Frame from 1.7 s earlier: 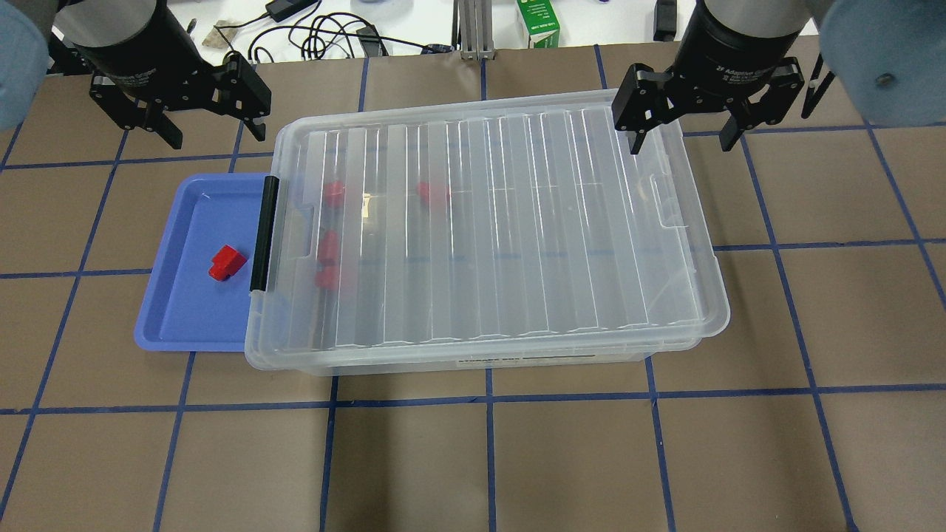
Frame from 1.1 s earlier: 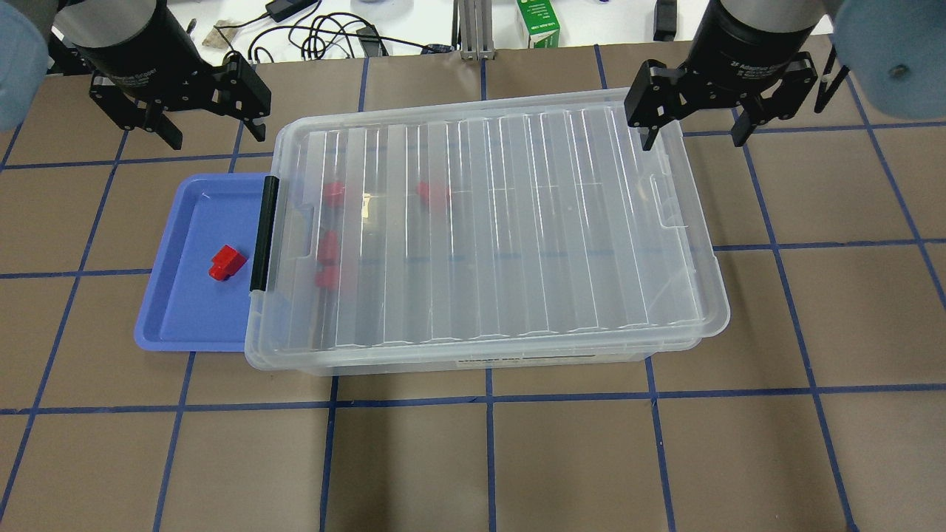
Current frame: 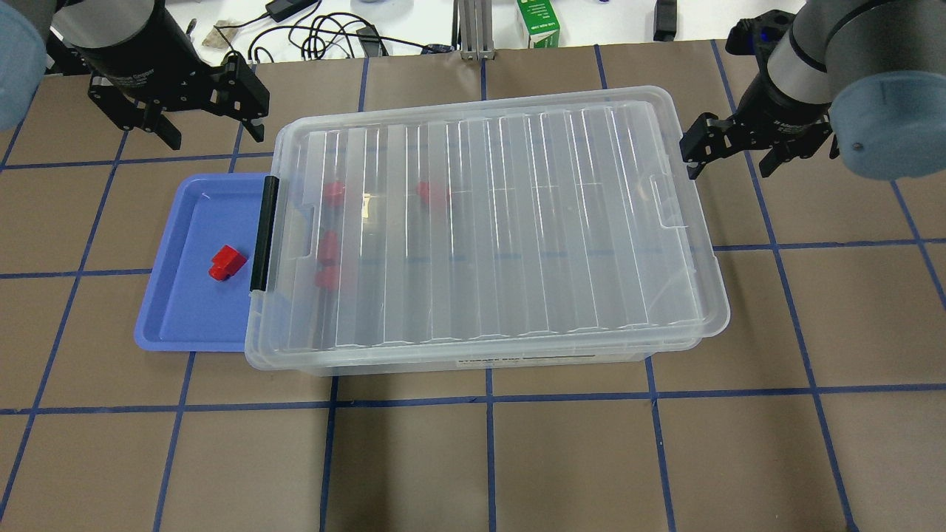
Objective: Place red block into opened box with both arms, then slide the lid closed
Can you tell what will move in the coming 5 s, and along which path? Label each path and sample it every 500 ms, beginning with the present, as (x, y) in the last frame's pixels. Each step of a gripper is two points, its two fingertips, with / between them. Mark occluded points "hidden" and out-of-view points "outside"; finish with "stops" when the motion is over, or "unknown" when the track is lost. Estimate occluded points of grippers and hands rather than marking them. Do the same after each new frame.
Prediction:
clear plastic lid: (483, 228) (483, 228) (483, 228) (483, 228) (491, 227) (521, 225) (572, 222) (604, 222) (637, 222) (649, 222) (649, 222)
red block: (226, 263) (226, 263) (226, 263) (226, 263) (226, 263) (226, 263) (226, 263) (226, 263) (226, 263) (221, 239) (213, 201)
robot's left gripper: (182, 143)/(258, 135) (182, 143)/(258, 135) (182, 142)/(258, 135) (181, 142)/(258, 134) (149, 142)/(224, 132) (104, 184)/(164, 170) (147, 214)/(192, 212) (183, 239)/(222, 246) (205, 256)/(242, 263) (219, 257)/(235, 260) (190, 222)/(206, 224)
robot's right gripper: (694, 172)/(761, 171) (681, 184)/(744, 184) (677, 190)/(739, 189) (677, 190)/(739, 190) (681, 182)/(742, 181) (710, 179)/(772, 175) (767, 178)/(831, 174) (819, 180)/(883, 174) (842, 182)/(908, 177) (850, 169)/(918, 164) (913, 125)/outside

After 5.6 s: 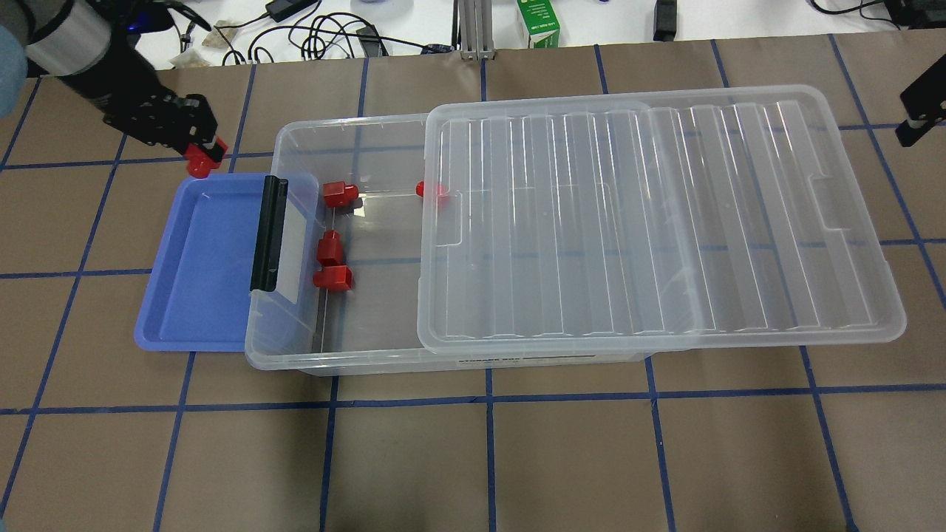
clear plastic lid: (649, 222) (649, 222) (649, 222) (649, 222) (649, 222) (649, 222) (649, 222) (649, 222) (649, 222) (613, 222) (574, 223)
red block: (204, 157) (299, 187) (336, 211) (373, 233) (399, 245) stops
robot's left gripper: (199, 157)/(219, 156) (304, 183)/(326, 181) (335, 212)/(355, 210) (334, 211)/(373, 207) (303, 173)/(359, 165) (261, 110)/(327, 104) (186, 128)/(260, 125) (175, 152)/(248, 148) (183, 148)/(256, 145) (176, 126)/(251, 119) (173, 127)/(250, 115)
robot's right gripper: (901, 138)/outside (759, 132)/(851, 134) (698, 144)/(786, 148) (695, 143)/(783, 146) (702, 142)/(790, 141) (821, 129)/(908, 121) (921, 150)/outside (889, 193)/outside (873, 207)/(938, 201) (838, 202)/(901, 197) (765, 192)/(828, 189)

